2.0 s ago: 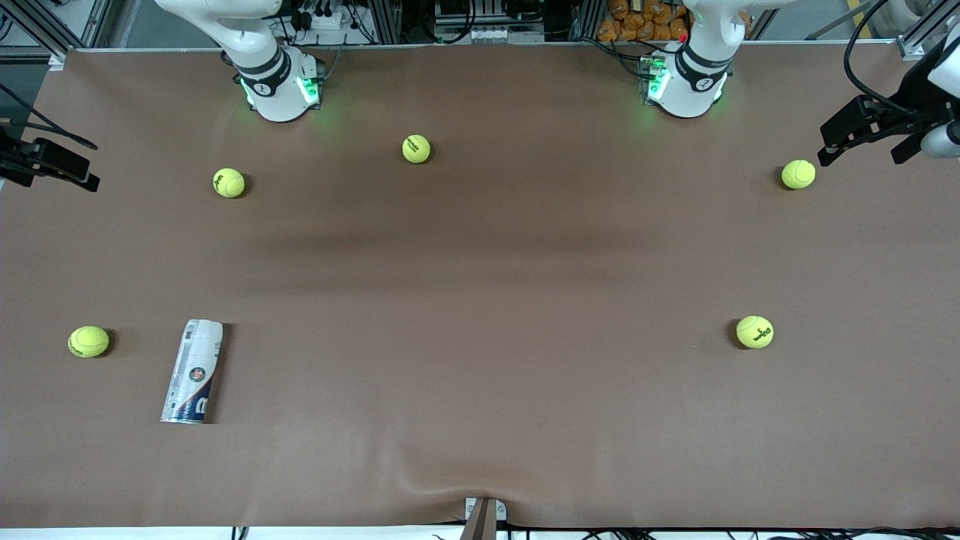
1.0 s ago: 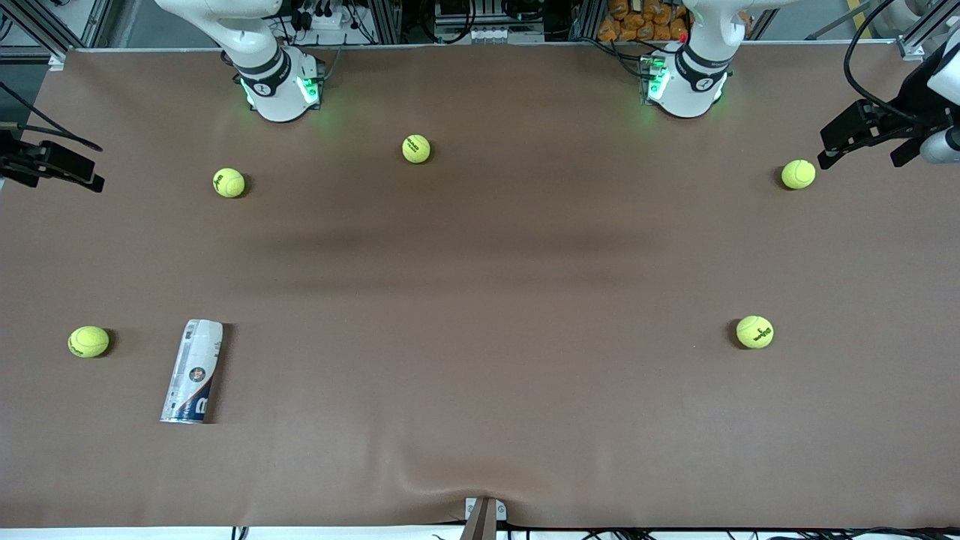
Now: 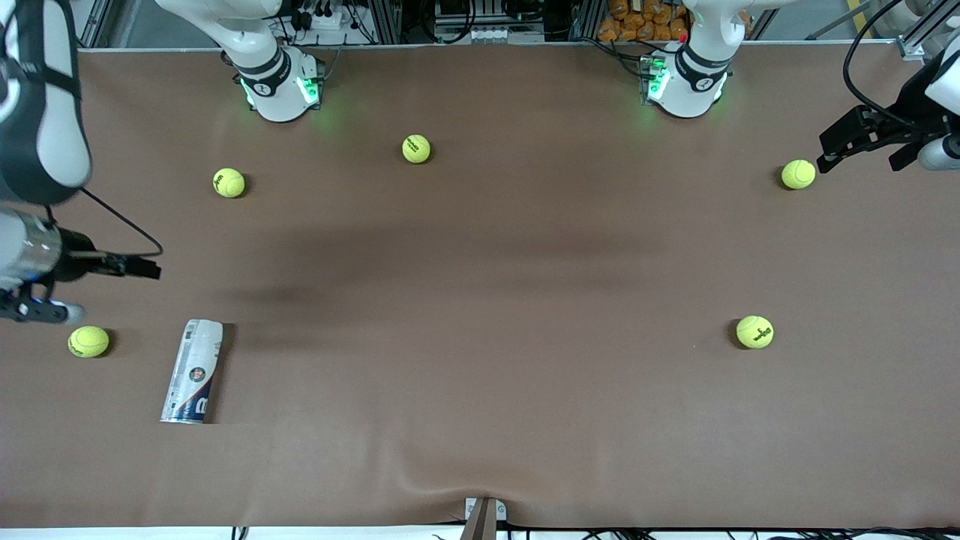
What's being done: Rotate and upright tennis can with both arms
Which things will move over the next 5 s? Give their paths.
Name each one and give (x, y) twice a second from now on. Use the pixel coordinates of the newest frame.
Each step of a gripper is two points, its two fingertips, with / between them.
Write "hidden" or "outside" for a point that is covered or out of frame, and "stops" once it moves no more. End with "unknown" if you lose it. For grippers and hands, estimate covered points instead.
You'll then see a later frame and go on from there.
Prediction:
white and blue tennis can: (194, 370) (194, 370) (194, 370) (193, 370) (192, 370) (194, 372) (216, 369) (290, 358) (363, 346) (413, 331) (449, 319)
robot's left gripper: (822, 168)/(889, 165) (820, 170)/(887, 168) (818, 172)/(885, 169) (818, 172)/(885, 169) (816, 175)/(882, 172) (816, 175)/(882, 172) (815, 175)/(881, 173) (816, 175)/(882, 173) (814, 177)/(880, 174) stops
robot's right gripper: (108, 268)/(157, 273) (136, 311)/(179, 316) (154, 336)/(195, 339) (169, 347)/(208, 349) (179, 354)/(218, 355) (181, 362)/(220, 363) (187, 369)/(215, 368) (241, 387)/(268, 378) (357, 362)/(375, 339) (405, 351)/(408, 323) (455, 330)/(451, 306)

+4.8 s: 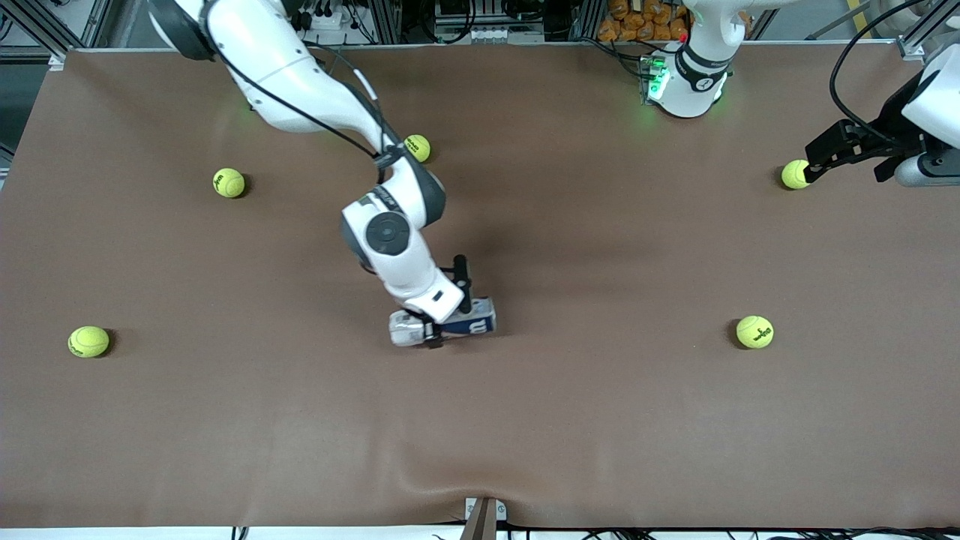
white and blue tennis can: (442, 321) (459, 315) (464, 333) (465, 341) stops
robot's left gripper: (809, 178)/(874, 176) (805, 179)/(870, 177) (800, 185)/(864, 184) (799, 186)/(863, 185) (715, 253)/(769, 258) (623, 319)/(665, 320) (579, 338)/(609, 330) (551, 349)/(573, 334) (534, 354)/(548, 335) (525, 356)/(536, 335) (515, 357)/(523, 336)
robot's right gripper: (439, 340)/(436, 315) (457, 334)/(454, 306) (454, 336)/(451, 298) (380, 353)/(400, 309) (200, 360)/(249, 324) (83, 278)/(145, 251) (29, 201)/(96, 190) (14, 174)/(78, 171) (17, 170)/(81, 168) (19, 169)/(82, 168) (29, 167)/(91, 167)

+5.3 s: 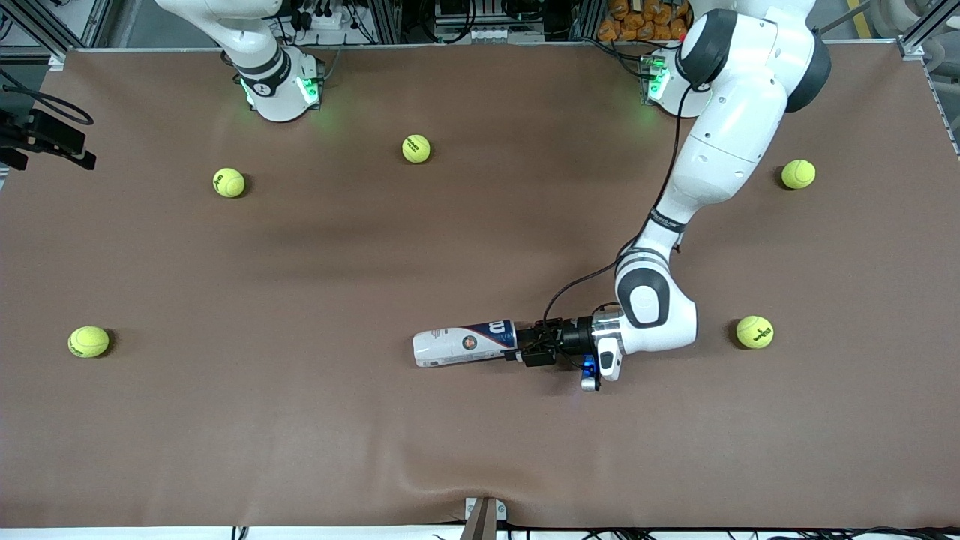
white and blue tennis can: (465, 342) (465, 342) (456, 331) (445, 316) (440, 283) (449, 226) (466, 177) (480, 146) (479, 147) (467, 171) (456, 203)
robot's left gripper: (505, 356)/(513, 337) (502, 351)/(504, 347) (507, 366)/(507, 364) (500, 355)/(500, 353) (489, 295)/(490, 294) (474, 222)/(476, 222) (483, 160)/(486, 160) (460, 113)/(463, 113) (457, 132)/(460, 131) (450, 150)/(453, 150) (434, 189)/(437, 189)

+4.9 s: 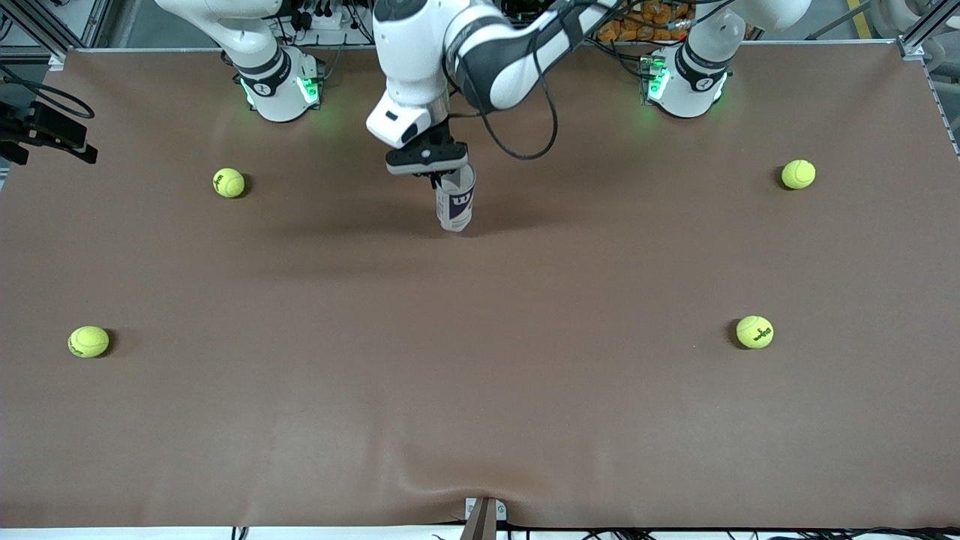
white and blue tennis can: (454, 197) (456, 215) stops
robot's left gripper: (435, 183)/(437, 182) (435, 203)/(437, 203) (432, 207)/(435, 207) (417, 209)/(445, 207) (420, 177)/(470, 172) (492, 118)/(554, 110) (671, 114)/(749, 108) (850, 180)/(934, 185) (832, 218)/(899, 223) (834, 210)/(903, 215) (841, 199)/(914, 207)

